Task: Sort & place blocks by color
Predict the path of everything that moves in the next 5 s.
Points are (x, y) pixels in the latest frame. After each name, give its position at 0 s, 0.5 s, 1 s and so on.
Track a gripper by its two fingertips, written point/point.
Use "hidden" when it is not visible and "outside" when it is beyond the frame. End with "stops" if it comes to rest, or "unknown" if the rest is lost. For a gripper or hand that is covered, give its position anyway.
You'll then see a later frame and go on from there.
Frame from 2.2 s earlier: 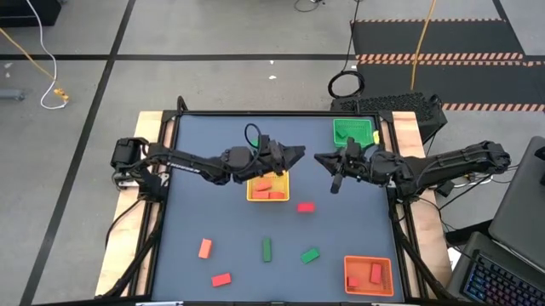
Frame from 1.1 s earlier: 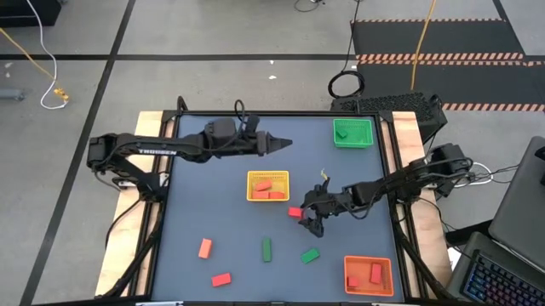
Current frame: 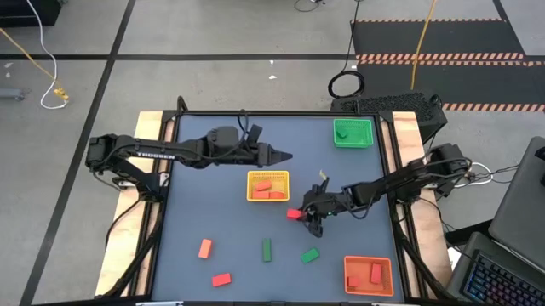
red rectangular block: (295, 214) (322, 233) (348, 251) (375, 269) (359, 272) stops
robot's left gripper: (290, 157)/(292, 157) (280, 190)/(285, 191) (266, 212)/(273, 213) (260, 220)/(267, 220) (261, 218)/(268, 218) (264, 211)/(270, 213) (261, 228)/(267, 231) (259, 235)/(265, 238) stops
robot's right gripper: (296, 218)/(297, 212) (327, 243)/(325, 237) (375, 266)/(373, 261) (382, 274)/(380, 266) (368, 277)/(362, 265) (327, 257)/(322, 244) (317, 266)/(312, 253) (313, 259)/(308, 246) (315, 257)/(310, 245) stops

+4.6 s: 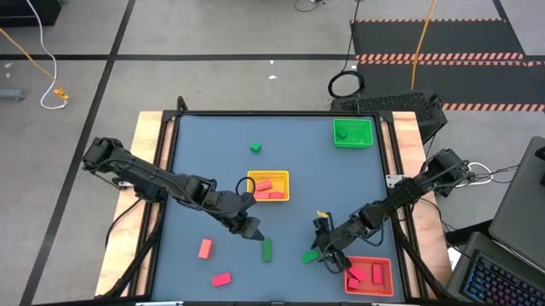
green rectangular block: (310, 255) (310, 255) (310, 255) (309, 255) (310, 254) (322, 205) (336, 165) (347, 137) (348, 136) stops
robot's left gripper: (258, 237)/(264, 240) (258, 237)/(264, 240) (259, 236)/(264, 239) (258, 238)/(264, 240) (258, 238)/(264, 240) (263, 224)/(269, 226) (286, 188)/(288, 189) (295, 164)/(295, 167) (262, 131)/(269, 137) (237, 119)/(244, 124) (242, 128)/(248, 133)
robot's right gripper: (317, 262)/(311, 249) (317, 258)/(311, 246) (315, 263)/(309, 251) (313, 259)/(308, 249) (312, 260)/(309, 253) (321, 213)/(322, 206) (339, 143)/(344, 140) (346, 130)/(352, 129) (349, 129)/(355, 128) (352, 128)/(359, 127) (344, 125)/(356, 124)

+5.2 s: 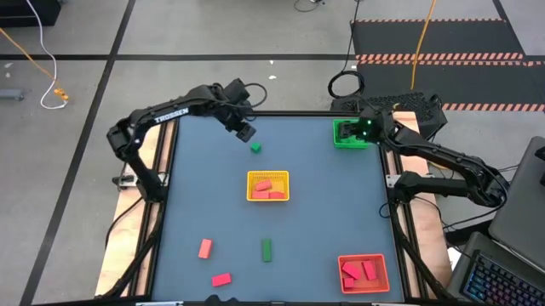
small green cube: (255, 147) (255, 147) (255, 147) (255, 147) (260, 145) (267, 142) (274, 138) (284, 134) (295, 130) (304, 127) (306, 129)
robot's left gripper: (244, 131)/(249, 136) (244, 143)/(250, 147) (255, 140)/(266, 145) (251, 142)/(265, 149) (252, 143)/(262, 148) (253, 145)/(258, 148) (266, 140)/(270, 142) (296, 117)/(298, 115) (300, 124)/(303, 122) (302, 127)/(305, 124) (303, 131)/(306, 128)
robot's right gripper: (338, 124)/(349, 124) (325, 129)/(332, 130) (322, 137)/(327, 137) (321, 143)/(325, 142) (321, 143)/(325, 142) (321, 143)/(325, 142) (320, 123)/(321, 116) (316, 122)/(318, 109) (309, 131)/(309, 118) (304, 134)/(304, 120) (303, 132)/(304, 119)

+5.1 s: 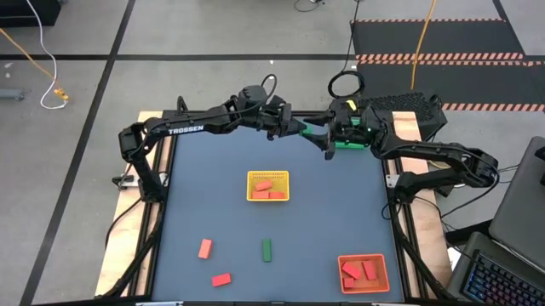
small green cube: (307, 129) (307, 130) (307, 128) (313, 127) (329, 128) (339, 129) (340, 129) (341, 130) hidden hidden hidden
robot's left gripper: (303, 131)/(306, 128) (303, 131)/(306, 129) (303, 132)/(307, 128) (296, 115)/(300, 111) (284, 94)/(287, 98) (276, 98)/(281, 100) (271, 89)/(275, 91) (268, 95)/(272, 96) (237, 147)/(245, 149) (216, 186)/(226, 188) (207, 211)/(219, 212)
robot's right gripper: (302, 133)/(304, 120) (300, 134)/(302, 123) (301, 131)/(302, 125) (303, 127)/(306, 123) (329, 124)/(334, 122) (343, 122)/(350, 121) (339, 125)/(346, 125) (330, 125)/(338, 125) (314, 132)/(317, 131) (312, 137)/(315, 135) (312, 140)/(314, 137)

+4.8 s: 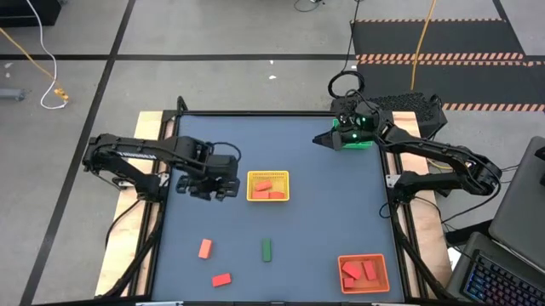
orange rectangular block: (205, 248) (205, 248) (205, 248) (205, 248) (206, 249) (207, 250) (216, 251) (240, 214) (259, 180) (261, 185) (262, 190)
robot's left gripper: (211, 200)/(222, 201) (204, 226)/(215, 227) (209, 244)/(220, 245) (197, 249)/(210, 251) (194, 246)/(212, 248) (201, 248)/(213, 249) (209, 255)/(216, 255) (244, 227)/(250, 226) (262, 164)/(267, 167) (267, 176)/(270, 180) (264, 175)/(274, 188)

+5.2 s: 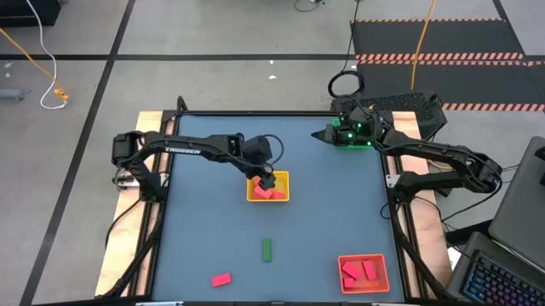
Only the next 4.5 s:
robot's left gripper: (264, 176)/(274, 187) (267, 159)/(276, 164) (268, 199)/(277, 203) (242, 258)/(250, 264) (222, 296)/(230, 304) (219, 278)/(225, 290) (220, 277)/(225, 288) (226, 282)/(226, 283) (232, 270)/(233, 271) (231, 274)/(233, 278)
robot's right gripper: (311, 134)/(316, 137) (307, 127)/(305, 126) (308, 149)/(303, 148) (310, 195)/(304, 191) (310, 216)/(303, 209) (311, 223)/(306, 216) (311, 223)/(307, 216) (311, 224)/(308, 217) (309, 221)/(306, 213) (307, 217)/(304, 209)

